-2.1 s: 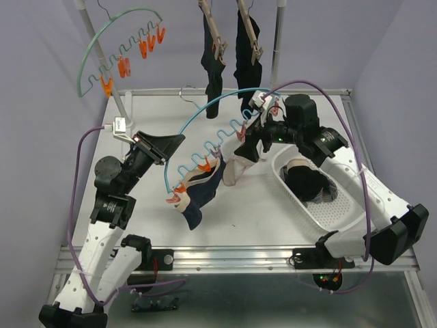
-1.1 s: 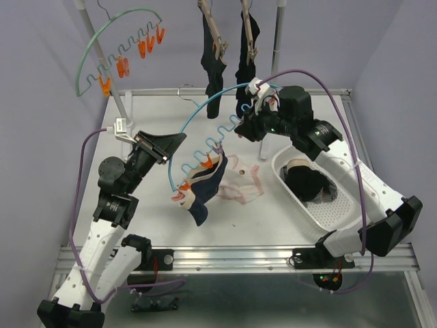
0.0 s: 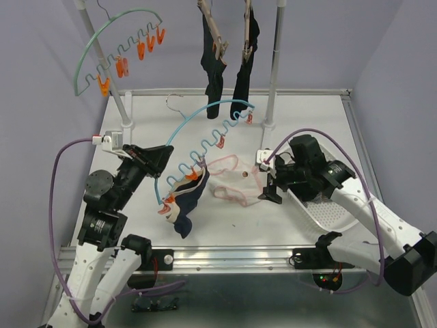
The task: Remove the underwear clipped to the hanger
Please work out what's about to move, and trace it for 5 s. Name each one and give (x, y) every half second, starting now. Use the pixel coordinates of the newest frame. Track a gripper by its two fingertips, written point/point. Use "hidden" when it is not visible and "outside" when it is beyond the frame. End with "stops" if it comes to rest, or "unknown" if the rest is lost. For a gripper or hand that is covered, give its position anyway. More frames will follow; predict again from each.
blue arched clip hanger: (200, 143) (192, 140) (186, 138) (186, 139) (186, 141) (188, 142) (190, 144) (196, 145) (206, 146) (214, 140) (225, 133)
pale pink underwear: (236, 180) (236, 180) (233, 180) (245, 176) (261, 169) (309, 140) (312, 167) (308, 179) (312, 181) stops
navy underwear with beige waistband: (187, 199) (185, 198) (178, 195) (178, 197) (179, 199) (180, 200) (181, 201) (184, 201) (190, 202) (196, 197) (206, 190)
robot's left gripper: (170, 145)/(172, 145) (161, 145)/(163, 146) (156, 144)/(158, 145) (154, 146)/(156, 146) (155, 148)/(158, 148) (157, 150)/(159, 150) (159, 150)/(161, 150) (162, 152)/(165, 152) (175, 148)/(177, 149) (181, 142)/(182, 142) (196, 134)/(197, 134)
robot's right gripper: (257, 196)/(259, 171) (247, 202)/(249, 179) (245, 202)/(249, 182) (245, 192)/(245, 190) (265, 154)/(266, 153) (331, 122)/(332, 121) (327, 156)/(328, 155) (315, 188)/(317, 186) (313, 169)/(333, 151) (281, 173)/(290, 152) (256, 174)/(260, 150)

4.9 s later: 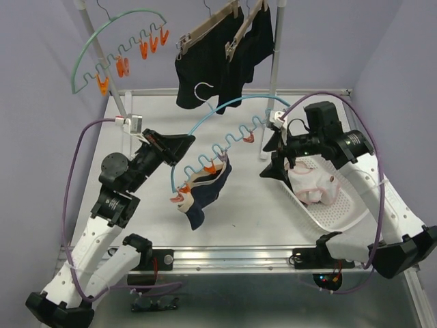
blue arched clip hanger: (224, 134) (235, 129) (244, 123) (247, 114) (248, 110) (247, 108) (249, 109) (251, 115) (248, 127) (246, 144) (251, 153)
navy underwear with beige waistband: (204, 191) (218, 188) (231, 185) (240, 181) (241, 177) (242, 174) (236, 211) (232, 204) (231, 199) (215, 207) (211, 213)
robot's left gripper: (192, 135)/(193, 135) (210, 130)/(211, 130) (215, 129)/(217, 128) (219, 123)/(221, 122) (218, 120)/(220, 119) (218, 119)/(220, 118) (220, 119)/(222, 118) (222, 122)/(224, 121) (215, 127)/(218, 128) (223, 144)/(226, 146) (228, 153)/(231, 156)
robot's right gripper: (259, 174)/(263, 151) (249, 162)/(258, 140) (246, 153)/(257, 132) (244, 143)/(258, 121) (243, 138)/(257, 117) (242, 131)/(252, 117) (244, 130)/(249, 124) (248, 150)/(261, 125) (268, 177)/(275, 148) (279, 150)/(291, 118) (271, 143)/(277, 111)

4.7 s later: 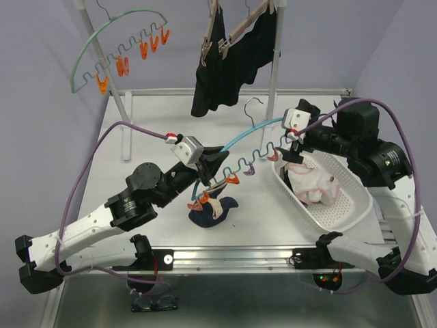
blue arched clip hanger: (249, 149) (252, 156) (256, 162) (263, 161) (270, 156) (271, 151) stops
navy underwear with beige waistband: (212, 209) (210, 215) (208, 221) (210, 221) (209, 206) (207, 188) (211, 182) (211, 182) (213, 185) (214, 189) (216, 193)
robot's left gripper: (225, 148)/(228, 150) (230, 156)/(232, 158) (234, 158)/(237, 160) (231, 155)/(235, 159) (179, 136)/(198, 143) (196, 161)/(211, 164) (203, 162)/(215, 162) (201, 163)/(215, 161) (201, 161)/(216, 160) (200, 155)/(216, 153) (209, 150)/(210, 150)
robot's right gripper: (276, 145)/(286, 113) (271, 140)/(276, 112) (276, 135)/(276, 129) (281, 133)/(281, 132) (293, 139)/(293, 138) stops

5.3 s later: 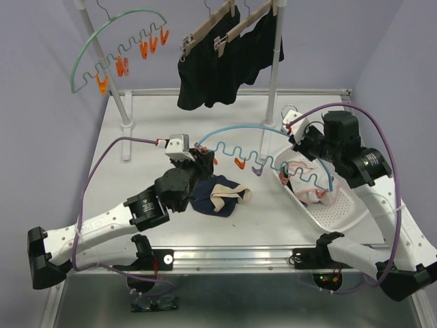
blue arched clip hanger: (268, 150) (269, 150) (271, 156) (269, 169) (269, 171) (269, 170) (267, 171) (247, 169) (217, 156) (170, 132) (132, 108)
robot's left gripper: (207, 151)/(211, 151) (194, 159)/(210, 159) (186, 161)/(206, 165) (200, 156)/(220, 165) (224, 154)/(236, 165) (225, 165)/(234, 175) (229, 171)/(229, 172) (212, 173)/(213, 175) (184, 167)/(186, 169) (143, 157)/(145, 158) (65, 135)/(69, 135)
robot's right gripper: (295, 141)/(295, 140) (296, 141)/(297, 139) (296, 145)/(296, 144) (288, 152)/(288, 151) (288, 153)/(288, 151) (291, 151)/(291, 149) (290, 152)/(291, 149) (296, 154)/(313, 129) (313, 145)/(340, 127) (309, 148)/(335, 133) (300, 163)/(323, 149)

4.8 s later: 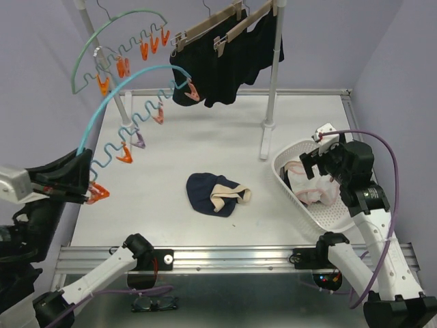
blue arched clip hanger: (131, 113) (133, 100) (138, 81) (139, 56) (147, 45) (156, 36) (151, 37) (148, 39) (148, 41) (145, 40) (142, 39)
navy underwear with beige waistband: (216, 195) (216, 195) (216, 195) (216, 195) (216, 195) (216, 195) (216, 195) (216, 195) (216, 195) (216, 195) (222, 189)
robot's left gripper: (90, 145)/(94, 146) (92, 121)/(95, 121) (123, 104)/(127, 104) (116, 73)/(120, 73) (131, 59)/(134, 59) (129, 51)/(132, 52) (127, 53)/(130, 53) (102, 58)/(131, 55) (108, 110)/(136, 109) (137, 149)/(159, 149) (139, 154)/(160, 155)
robot's right gripper: (303, 159)/(326, 145) (298, 168)/(320, 155) (297, 167)/(319, 153) (297, 167)/(319, 153) (297, 167)/(319, 153) (297, 167)/(319, 153) (297, 167)/(319, 153) (293, 170)/(313, 154) (273, 190)/(278, 167) (230, 207)/(227, 183) (227, 199)/(227, 193)

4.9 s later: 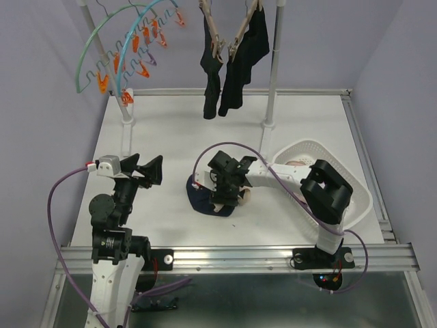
navy underwear with beige waistband: (216, 195) (249, 166) (305, 135) (309, 162) (308, 165) stops
robot's left gripper: (138, 154)/(160, 154) (138, 154)/(160, 155) (138, 154)/(160, 155) (138, 154)/(160, 155) (137, 154)/(160, 154) (151, 143)/(169, 144) (183, 86)/(198, 84) (210, 44)/(218, 31) (216, 31)/(221, 17) (218, 33)/(223, 19) (221, 31)/(224, 15)
robot's right gripper: (227, 204)/(227, 187) (234, 189)/(234, 188) (313, 133)/(313, 133) (320, 158)/(321, 157) (314, 180)/(335, 168) (299, 172)/(317, 157) (294, 176)/(310, 161) stops

